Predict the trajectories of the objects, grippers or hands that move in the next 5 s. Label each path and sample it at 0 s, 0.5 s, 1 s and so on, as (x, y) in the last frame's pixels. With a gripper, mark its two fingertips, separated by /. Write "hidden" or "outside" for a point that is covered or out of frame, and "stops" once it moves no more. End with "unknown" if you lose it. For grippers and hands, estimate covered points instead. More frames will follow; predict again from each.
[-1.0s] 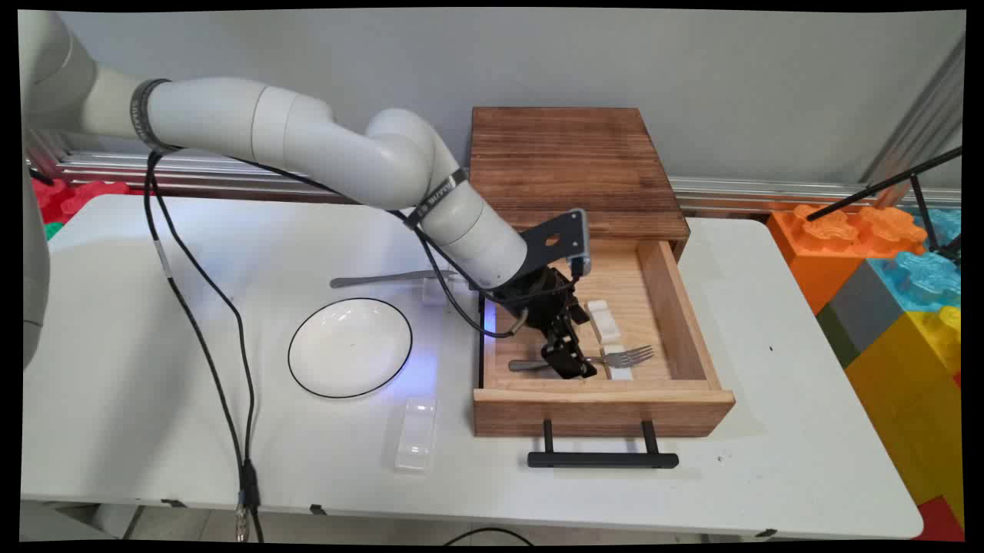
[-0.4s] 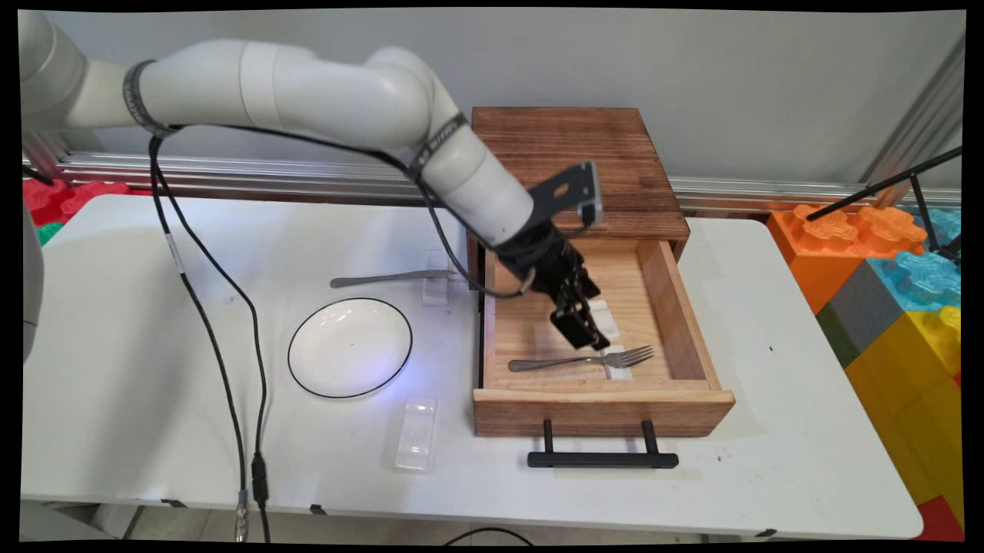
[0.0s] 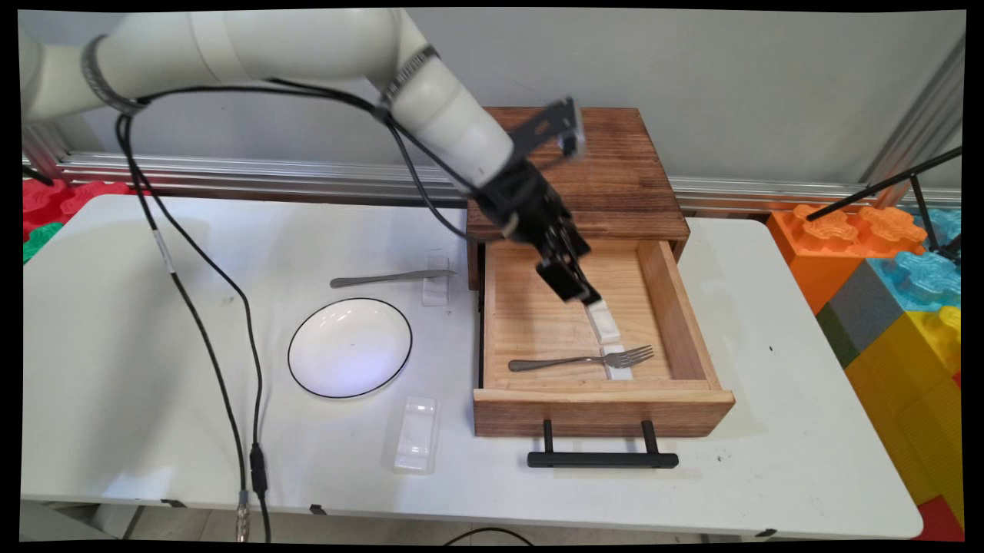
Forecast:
black robot gripper: (593, 301)/(584, 250) (514, 246)/(514, 200) (445, 226)/(451, 185) (392, 229)/(402, 191) (378, 253)/(388, 217) (377, 264)/(386, 230) (379, 273)/(388, 239) (383, 280)/(392, 246) (388, 285)/(397, 251) (392, 282)/(397, 264) (390, 279)/(393, 271)

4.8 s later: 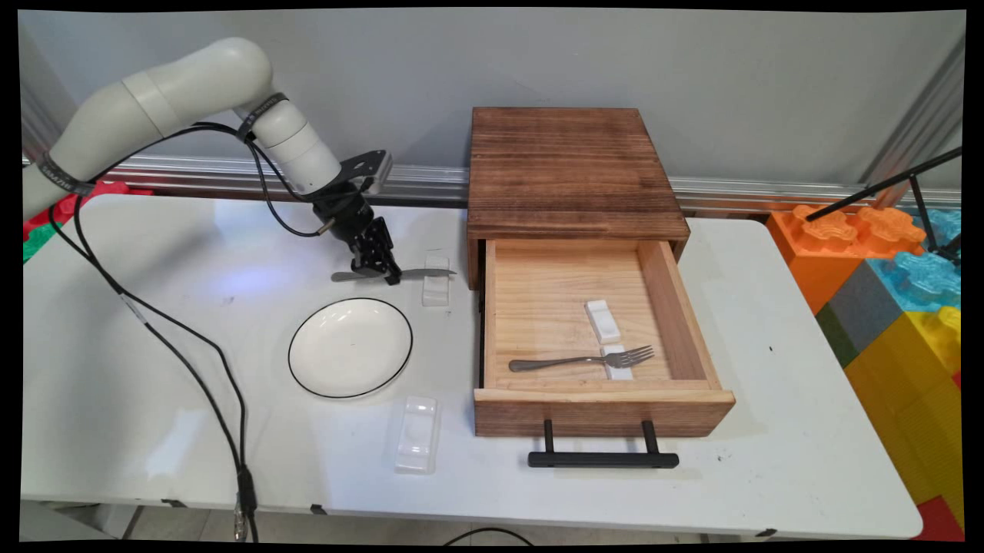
silver table knife: (394, 273) (388, 271) (378, 255) (386, 240) (429, 230) (500, 233) (559, 250) (593, 273) (598, 291) (594, 301) (589, 307)
black robot gripper: (392, 280)/(395, 272) (387, 277)/(390, 269) (377, 261)/(380, 252) (384, 248)/(387, 238) (428, 238)/(430, 228) (501, 241)/(501, 230) (562, 259)/(561, 247) (595, 283)/(592, 270) (599, 300)/(596, 288) (595, 310)/(592, 298) (589, 316)/(588, 304)

